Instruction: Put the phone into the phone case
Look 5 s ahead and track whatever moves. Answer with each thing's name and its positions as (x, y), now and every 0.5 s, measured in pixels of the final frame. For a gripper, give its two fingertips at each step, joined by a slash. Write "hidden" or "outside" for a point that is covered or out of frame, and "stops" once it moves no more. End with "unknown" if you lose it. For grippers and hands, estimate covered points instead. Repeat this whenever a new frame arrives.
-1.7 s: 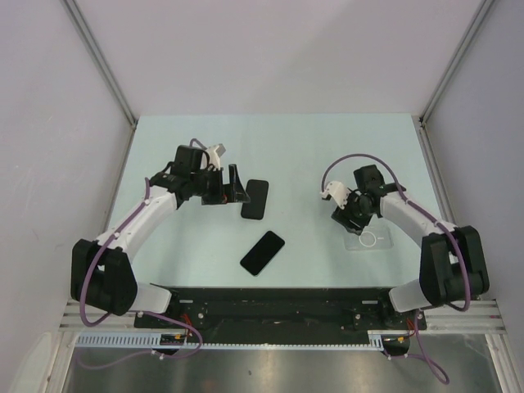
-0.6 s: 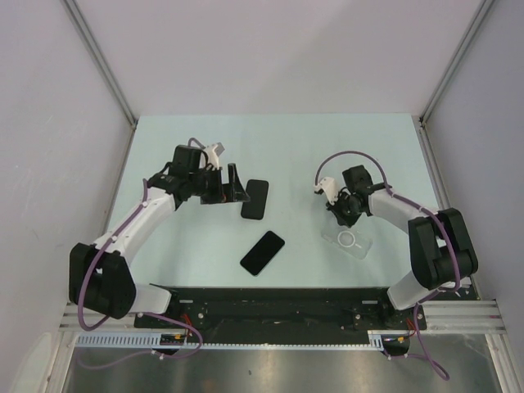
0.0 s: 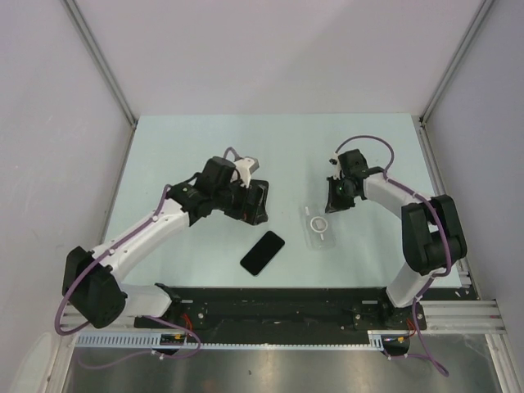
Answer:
black phone: (262, 253) (262, 253) (262, 253) (262, 253) (266, 253) (272, 253) (274, 252) (274, 251) (289, 238) (310, 232) (321, 230)
robot's left gripper: (244, 209)/(266, 218) (254, 237)/(274, 254) (255, 239)/(275, 256) (259, 241)/(277, 258) (263, 244)/(277, 256) (270, 244)/(285, 251) (272, 245)/(286, 251) (272, 244)/(287, 249) (267, 224)/(287, 230) (261, 217)/(282, 222) (263, 217)/(284, 220)
robot's right gripper: (327, 211)/(327, 211) (327, 222)/(330, 223) (327, 197)/(351, 207) (342, 189)/(364, 199) (337, 201)/(349, 209) (299, 229)/(307, 235) (288, 237)/(293, 242) (290, 237)/(290, 238) (304, 223)/(305, 223) (332, 207)/(332, 207) (335, 210)/(335, 210)

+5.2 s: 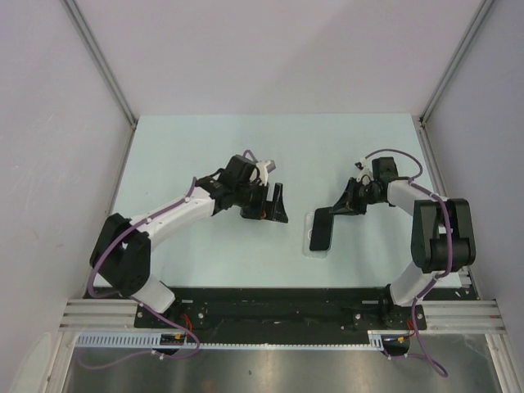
black phone: (322, 229) (316, 233) (314, 235) (314, 235) (314, 235) (310, 235) (306, 236) (305, 237) stops
clear phone case: (315, 235) (315, 235) (314, 236) (314, 236) (313, 236) (310, 236) (306, 237) (305, 237) stops
robot's left gripper: (266, 217)/(286, 220) (276, 228)/(294, 230) (284, 233)/(298, 234) (292, 238)/(292, 238) (298, 251)/(298, 251) (301, 255)/(301, 255) (297, 254)/(297, 254) (281, 233)/(294, 232) (283, 235)/(297, 234) (287, 234)/(298, 233) (289, 235)/(294, 234)
robot's right gripper: (331, 212)/(332, 212) (321, 215)/(322, 216) (320, 214)/(326, 217) (331, 224)/(331, 224) (327, 242)/(327, 242) (324, 242)/(324, 242) (321, 239)/(322, 239) (324, 224)/(337, 229) (313, 222)/(329, 227) (305, 227)/(319, 232) (300, 228)/(311, 235)

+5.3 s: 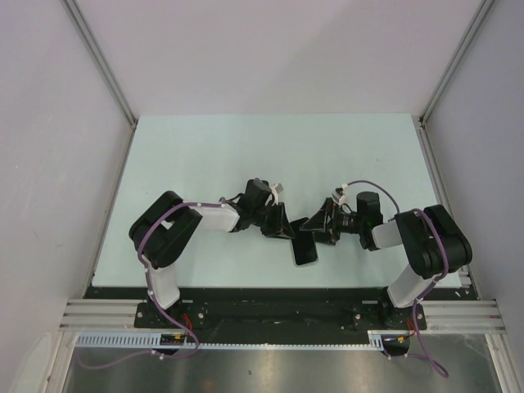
robot's left gripper: (291, 237)/(295, 236) (291, 238)/(295, 237) (291, 238)/(295, 238) (291, 239)/(295, 238) (290, 240)/(294, 239) (290, 240)/(294, 240) (290, 242)/(295, 242) (291, 243)/(295, 243) (291, 243)/(295, 243) (291, 245)/(295, 244) (280, 222)/(292, 223)
robot's right gripper: (300, 227)/(307, 237) (303, 231)/(306, 238) (305, 232)/(306, 235) (307, 233)/(309, 237) (308, 235)/(309, 236) (308, 237)/(311, 239) (305, 239)/(308, 240) (303, 246)/(308, 250) (307, 249)/(307, 249) (313, 245)/(313, 245) (311, 229)/(311, 230)

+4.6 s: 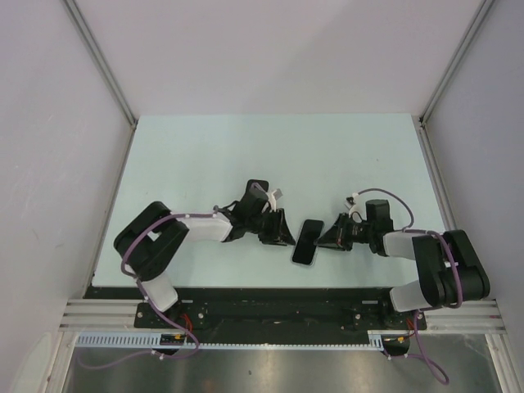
black phone: (308, 242) (296, 229) (291, 234) (293, 228) (293, 226) (292, 225) (289, 233) (286, 245) (286, 248) stops
clear phone case: (308, 242) (296, 229) (291, 234) (293, 228) (293, 226) (292, 225) (289, 233) (286, 245) (286, 248) stops
robot's left gripper: (288, 243)/(295, 242) (282, 224)/(293, 225) (288, 228)/(289, 229) (290, 224)/(291, 224) (291, 220)/(291, 220) (290, 221)/(290, 221) (287, 229)/(287, 229) (285, 239)/(285, 240) (286, 243)/(286, 243) stops
robot's right gripper: (315, 242)/(315, 243) (305, 230)/(305, 230) (298, 235)/(298, 235) (298, 253)/(296, 250) (296, 252)/(296, 250) (296, 250)/(296, 250) (299, 240)/(299, 240) (304, 228)/(305, 226) (295, 228)/(295, 228) (296, 230)/(296, 229) (293, 225)/(293, 225)

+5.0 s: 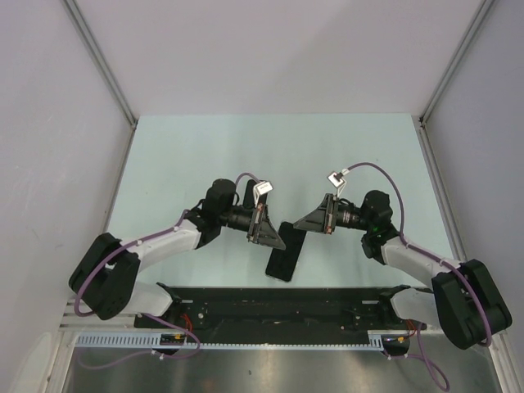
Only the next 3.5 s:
black phone: (286, 251) (272, 229) (236, 192) (219, 188) (220, 193) stops
clear phone case: (286, 251) (272, 229) (236, 192) (219, 188) (220, 193) stops
robot's left gripper: (286, 247)/(286, 247) (278, 224)/(278, 224) (217, 175)/(218, 175) (222, 187)/(223, 186) (208, 191)/(220, 186) (207, 171)/(231, 168) (219, 189)/(239, 195) (220, 193)/(239, 201)
robot's right gripper: (293, 225)/(293, 225) (308, 214)/(313, 212) (312, 219)/(321, 218) (315, 218)/(324, 218) (317, 219)/(328, 221) (323, 213)/(341, 218) (322, 189)/(339, 193) (322, 189)/(338, 192)

